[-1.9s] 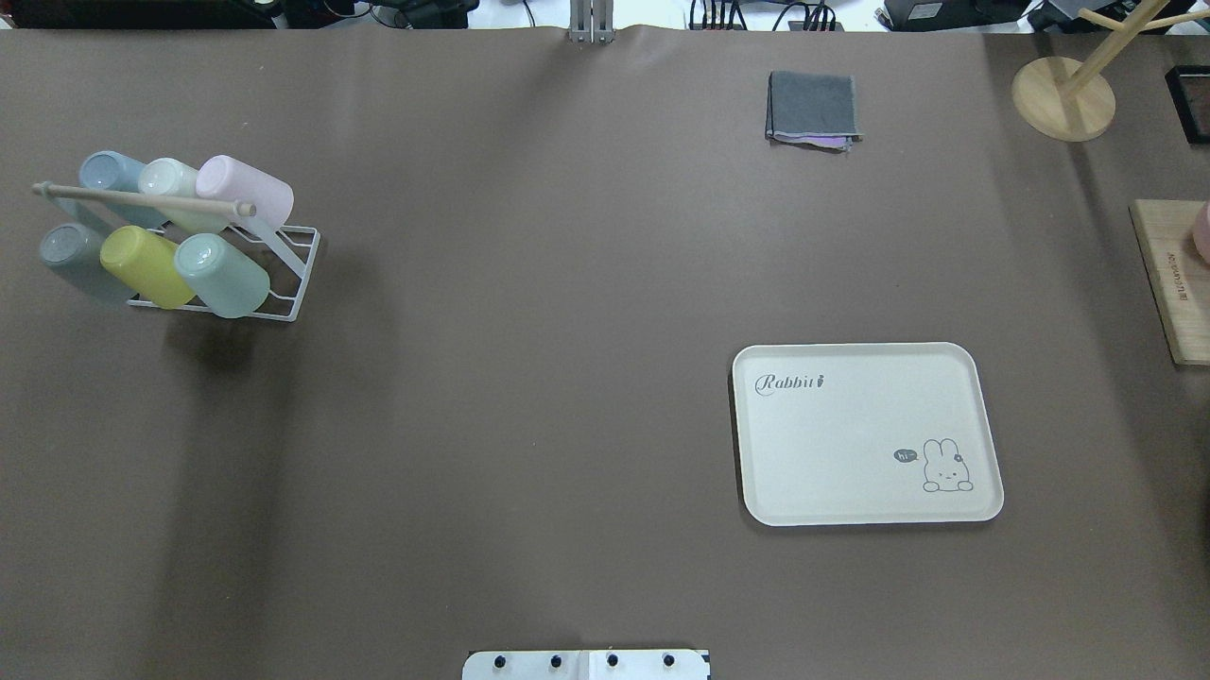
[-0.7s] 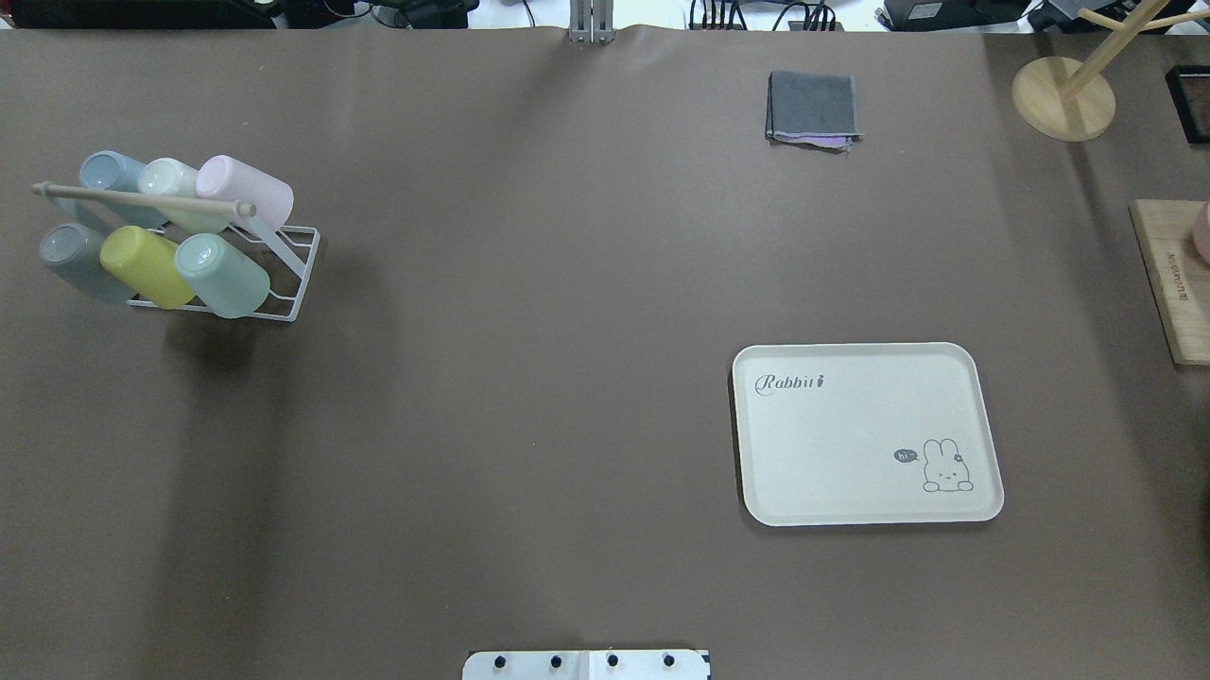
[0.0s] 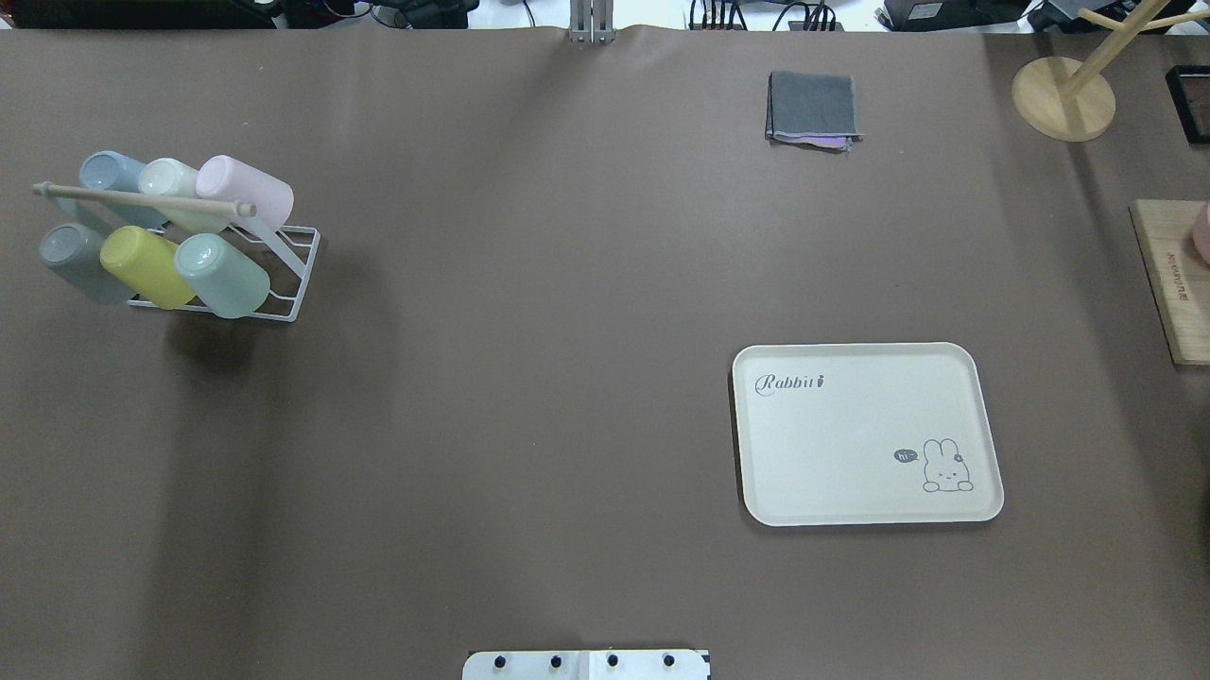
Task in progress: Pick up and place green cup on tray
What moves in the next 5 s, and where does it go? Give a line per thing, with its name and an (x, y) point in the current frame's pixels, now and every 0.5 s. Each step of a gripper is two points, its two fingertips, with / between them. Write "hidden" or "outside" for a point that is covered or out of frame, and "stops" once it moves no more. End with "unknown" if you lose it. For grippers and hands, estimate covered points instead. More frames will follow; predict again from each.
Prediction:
robot's left gripper: outside outside outside outside outside outside outside outside/(14, 328) (86, 247)/(85, 331) (165, 229)/(127, 301) (233, 251)/(161, 300)
robot's right gripper: outside outside outside outside outside (1120, 277)/(1193, 289) (1033, 323)/(1100, 334) (1009, 383)/(1071, 391) (999, 410)/(1062, 412) (984, 405)/(1044, 406) (965, 402)/(1019, 404)

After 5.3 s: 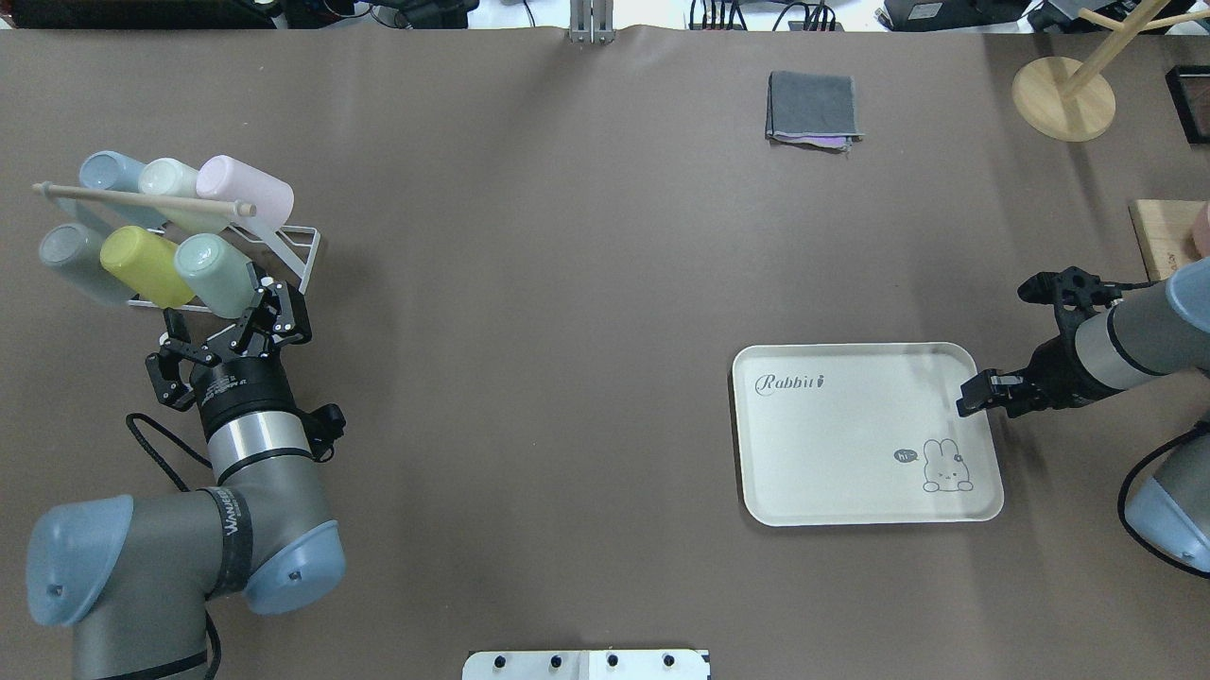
white rabbit tray: (866, 433) (866, 433) (866, 433) (864, 433) (858, 433) (849, 389) (807, 322) (721, 276) (632, 293) (595, 322) (583, 334)
robot's left gripper: (251, 266)/(174, 308) (256, 273)/(180, 311) (285, 284)/(210, 316) (279, 280)/(207, 313) (269, 256)/(199, 289) (262, 248)/(190, 279) (257, 250)/(187, 279) (251, 247)/(184, 275) (236, 236)/(170, 264) stops
robot's right gripper: (964, 407)/(1011, 408) (962, 413)/(1004, 414) (962, 427)/(999, 428) (975, 435)/(984, 435) (973, 433)/(978, 434) (974, 392)/(977, 393) (951, 323)/(954, 324) (837, 280)/(840, 281) (741, 314)/(745, 315) (714, 335)/(718, 336) (707, 340)/(710, 341)

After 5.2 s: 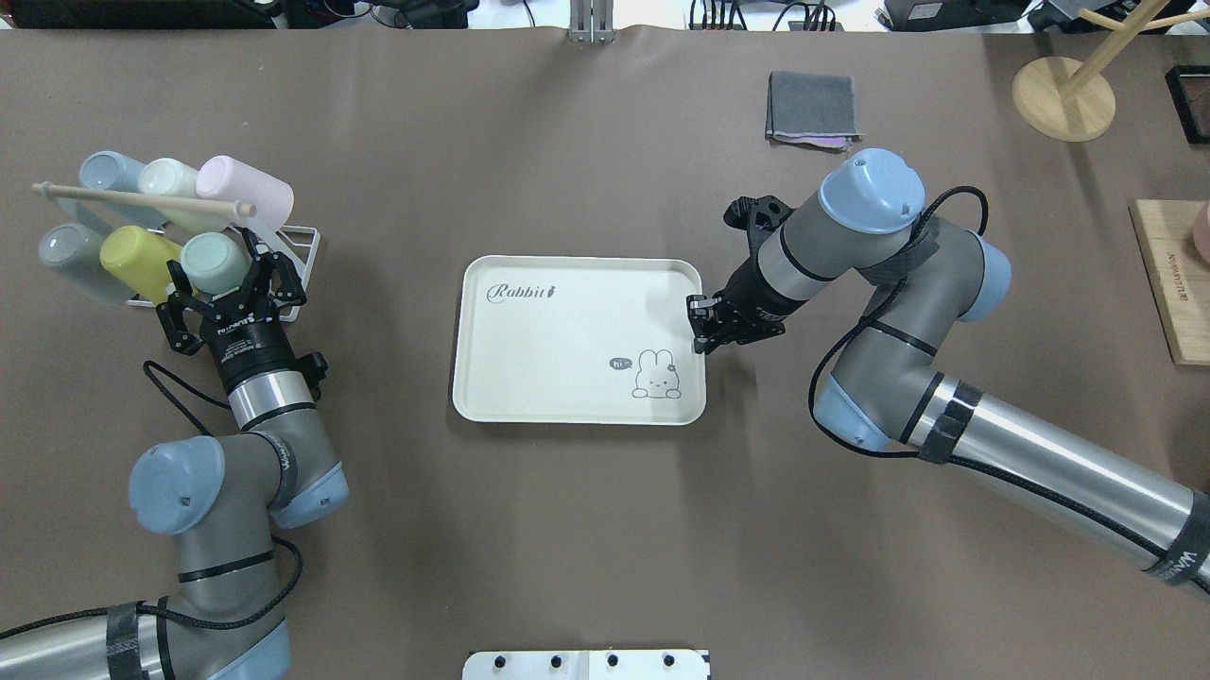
green cup: (219, 266) (214, 262) (198, 256) (153, 256) (162, 291) (307, 342) (420, 343) (533, 344) (563, 342) (573, 318) (578, 289)
robot's left gripper: (243, 232)/(175, 261) (237, 226)/(181, 250) (219, 217)/(166, 241) (160, 204)/(104, 237) (152, 244)/(122, 293) (258, 327)/(292, 373) (387, 352)/(439, 379) (515, 353)/(568, 369) (546, 347)/(596, 355) (555, 325)/(604, 330) (557, 291)/(606, 294)
robot's right gripper: (706, 343)/(709, 344) (699, 354)/(710, 356) (691, 331)/(741, 340) (774, 264)/(836, 280) (918, 254)/(987, 260) (1132, 261)/(1208, 257) outside outside outside outside outside

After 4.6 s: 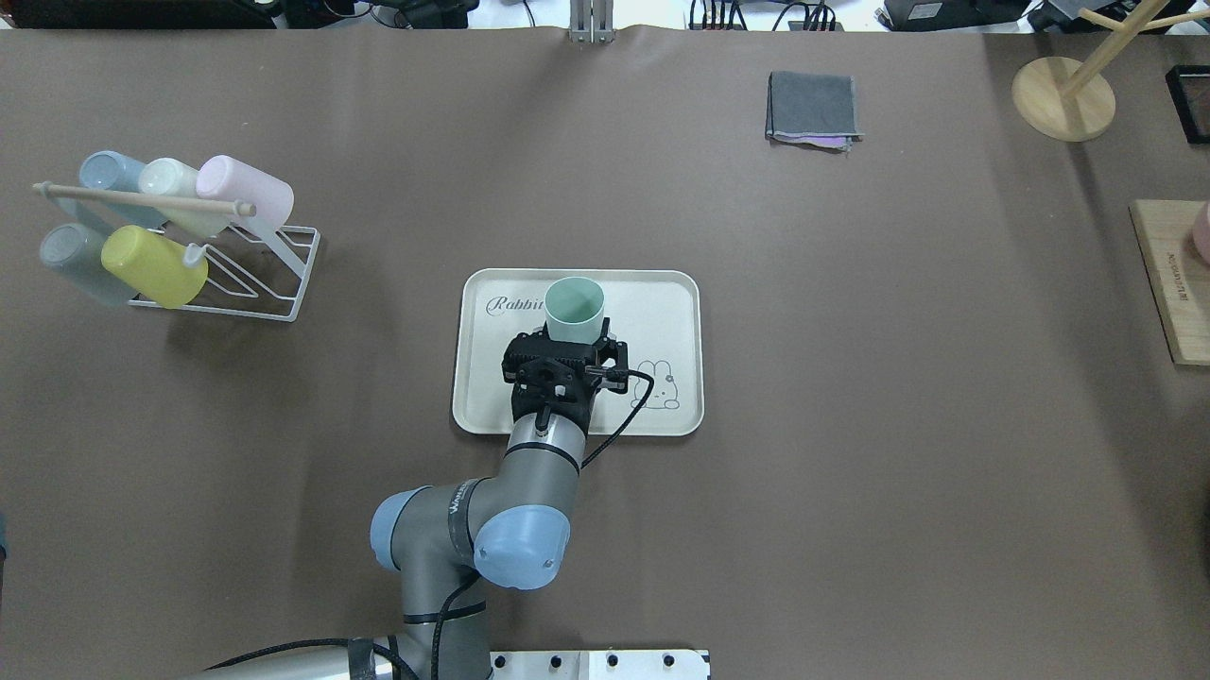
green cup: (575, 314) (578, 287) (574, 289) (577, 303) (578, 321) (582, 339) stops
robot's left gripper: (555, 318)/(604, 323) (556, 288)/(604, 291) (549, 290)/(596, 291) (555, 305)/(603, 306) (555, 319)/(603, 320) (552, 335)/(615, 336) (548, 337)/(618, 337) (538, 320)/(613, 320) (543, 276)/(624, 282) (518, 209)/(598, 241) (443, 175)/(516, 212)

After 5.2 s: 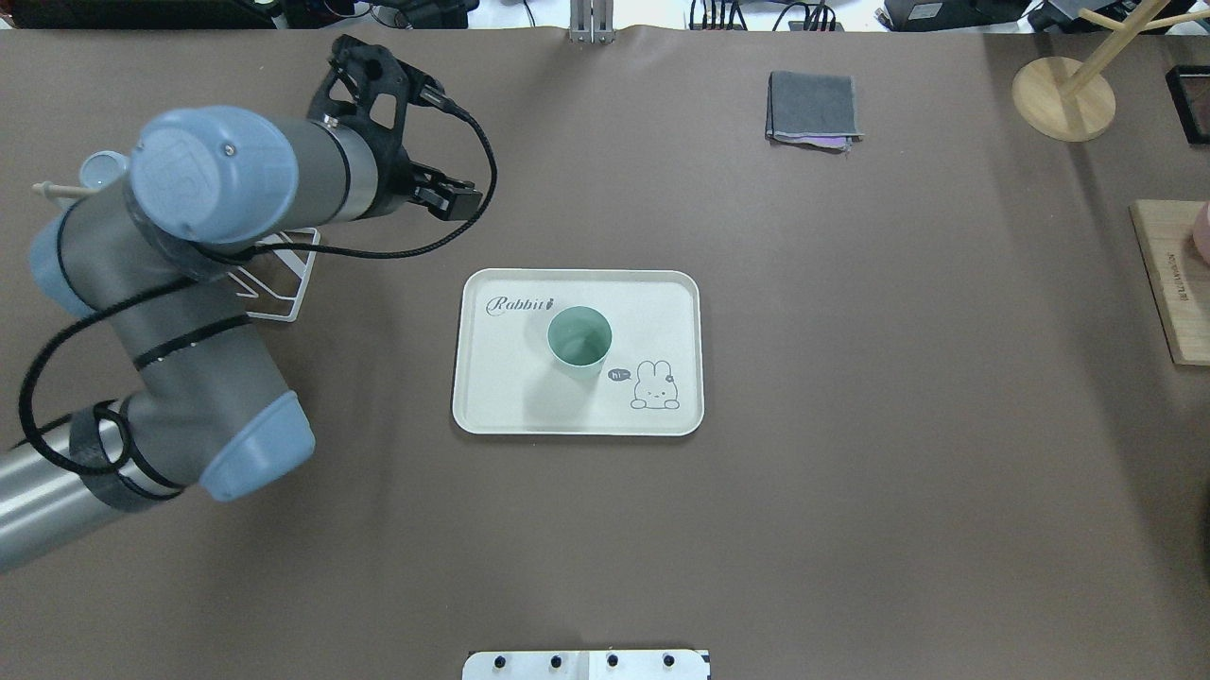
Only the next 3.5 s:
robot's left gripper: (392, 155)/(464, 193) (143, 160)/(210, 199) outside outside outside outside outside outside

